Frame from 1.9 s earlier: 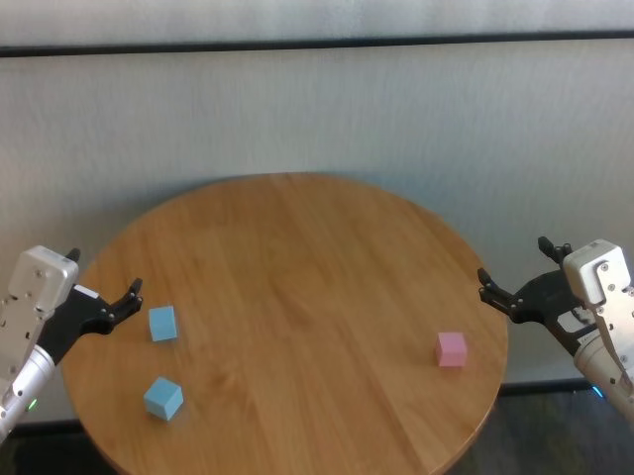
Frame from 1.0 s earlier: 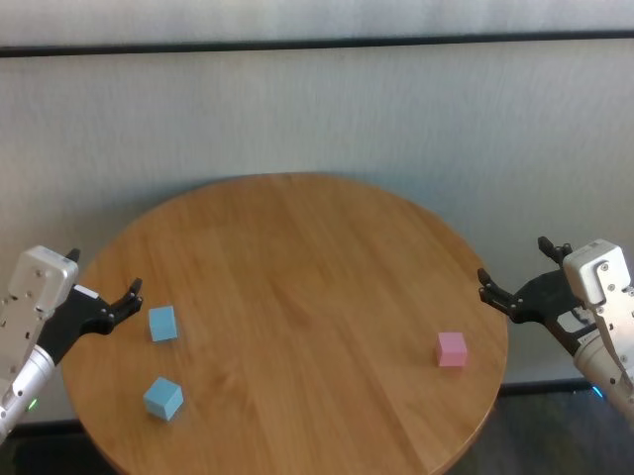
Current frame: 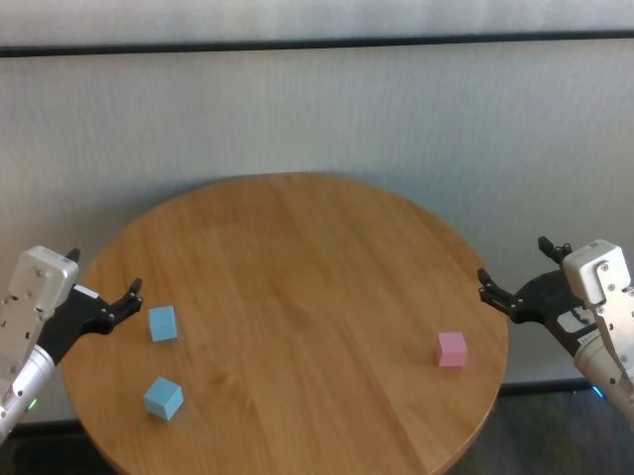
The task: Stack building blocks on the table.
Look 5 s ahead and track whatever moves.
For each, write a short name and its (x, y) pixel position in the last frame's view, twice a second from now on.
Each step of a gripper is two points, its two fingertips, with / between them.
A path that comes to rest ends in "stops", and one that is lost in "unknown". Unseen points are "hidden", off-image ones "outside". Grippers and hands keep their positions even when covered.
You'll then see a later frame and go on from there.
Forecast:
robot's left gripper: (75, 247)/(134, 275) (75, 247)/(134, 275) (75, 247)/(134, 275) (76, 251)/(134, 279) (79, 275)/(134, 301) (92, 302)/(144, 325) (98, 308)/(150, 335) (101, 313)/(156, 339) (111, 328)/(168, 350) (123, 344)/(178, 371) (131, 356)/(183, 386)

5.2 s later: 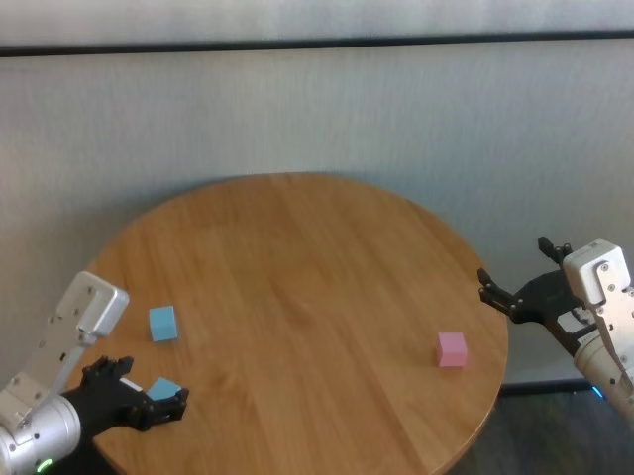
light blue cube: (163, 399) (163, 399) (163, 399) (163, 399) (163, 398) (162, 397) (161, 396) (157, 393) (155, 387) (161, 377) (174, 366)
robot's left gripper: (131, 358)/(182, 388) (132, 359)/(182, 390) (133, 361)/(183, 390) (131, 366)/(181, 393) (128, 370)/(178, 397) (125, 370)/(175, 398) (126, 371)/(174, 397) (131, 373)/(169, 394) (138, 377)/(162, 390) (141, 371)/(161, 382) (170, 348)/(189, 361)

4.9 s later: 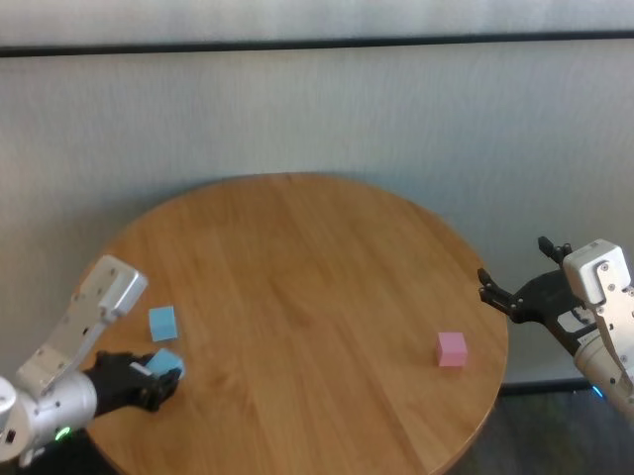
light blue cube: (165, 369) (211, 352) (249, 339) (259, 342) (269, 345) (272, 346) (276, 354) stops
robot's left gripper: (161, 354)/(180, 366) (211, 330)/(228, 344) (245, 325)/(261, 340) (263, 325)/(279, 340) (271, 328)/(285, 344) (270, 330)/(285, 346) (267, 327)/(288, 349) (250, 301)/(285, 332) (157, 222)/(211, 244) (44, 201)/(110, 211) (36, 204)/(102, 214)
robot's right gripper: (479, 271)/(534, 243) (479, 271)/(534, 243) (479, 271)/(534, 243) (479, 271)/(534, 243) (479, 271)/(534, 243) (479, 271)/(534, 243) (479, 271)/(534, 243) (479, 271)/(534, 243) (479, 271)/(534, 243) (478, 272)/(533, 244) (466, 273)/(522, 249)

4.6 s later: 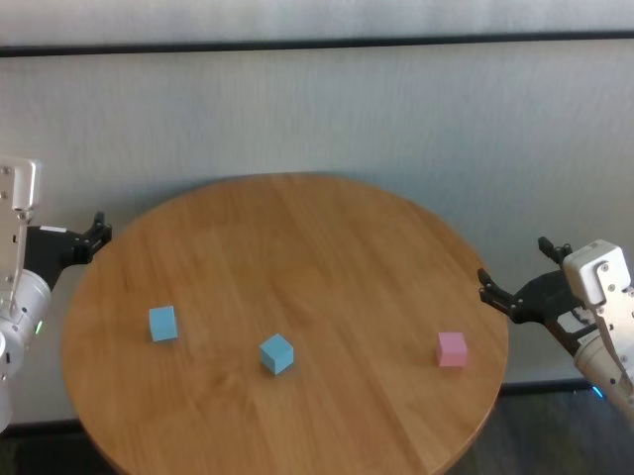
robot's right gripper: (477, 272)/(532, 244) (461, 275)/(517, 253) (435, 297)/(491, 282) (432, 320)/(489, 310) (428, 335)/(486, 330) (426, 343)/(483, 341) (427, 346)/(484, 344) (426, 347)/(483, 344) (428, 347)/(480, 344) (435, 346)/(472, 345) (442, 346)/(466, 345)

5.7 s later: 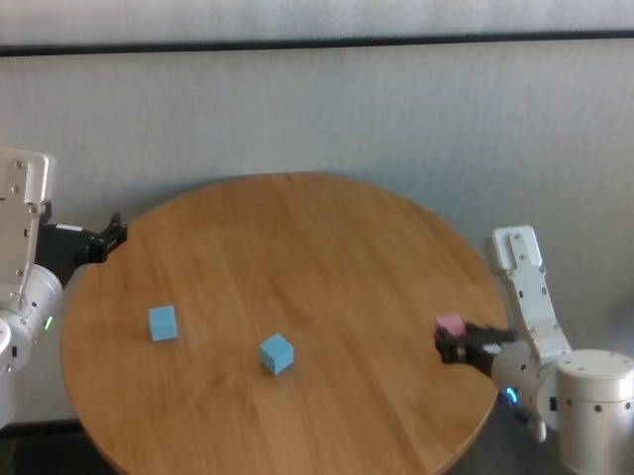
pink cube: (451, 332) (395, 305) (349, 308) (314, 319) (293, 330) (285, 334) (281, 335) (278, 336) stops
robot's right gripper: (430, 321)/(450, 318) (384, 305)/(401, 295) (340, 314)/(354, 302) (298, 327)/(313, 314) (282, 339)/(297, 325) (276, 342)/(292, 329) (272, 342)/(288, 329) (269, 343)/(284, 330) stops

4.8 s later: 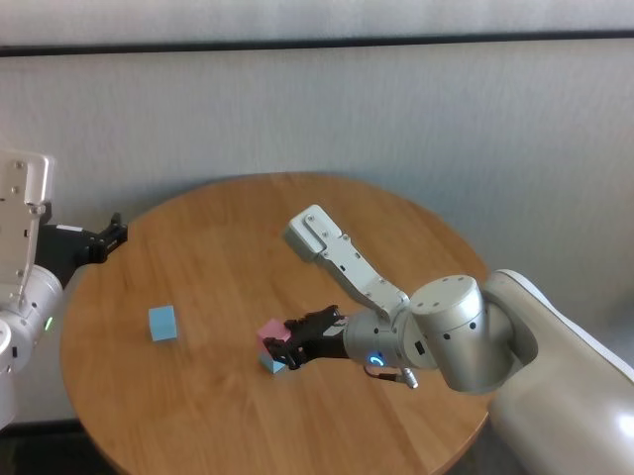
robot's left gripper: (45, 204)/(111, 214) (45, 204)/(111, 214) (45, 204)/(111, 214) (45, 204)/(111, 214) (45, 204)/(111, 214) (47, 204)/(112, 215) (56, 214)/(121, 222) (95, 246)/(158, 248) (109, 283)/(171, 286) (114, 303)/(175, 306) (117, 310)/(177, 310)
robot's right gripper: (265, 346)/(281, 333) (264, 345)/(281, 332) (259, 348)/(285, 328) (254, 338)/(294, 309) (290, 288)/(339, 257) (333, 249)/(386, 217) stops

